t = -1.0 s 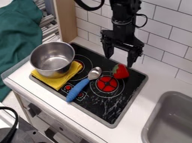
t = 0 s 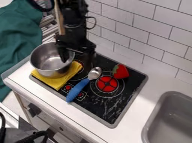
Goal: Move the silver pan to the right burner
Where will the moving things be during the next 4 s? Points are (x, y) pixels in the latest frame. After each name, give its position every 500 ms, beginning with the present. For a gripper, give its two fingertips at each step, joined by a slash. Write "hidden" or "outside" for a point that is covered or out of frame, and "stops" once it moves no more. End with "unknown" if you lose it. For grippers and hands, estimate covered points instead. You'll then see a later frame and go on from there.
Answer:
silver pan: (52, 60) (52, 60) (52, 61) (50, 65) (62, 58) (100, 81) (106, 101) (105, 99) (105, 97)
black robot gripper: (64, 62)/(87, 70) (61, 66)/(80, 74) (62, 69)/(73, 74) (65, 67)/(69, 69) (80, 59)/(84, 61) (122, 88)/(126, 90) (125, 104)/(131, 108) (120, 97)/(133, 103) (115, 90)/(134, 99)

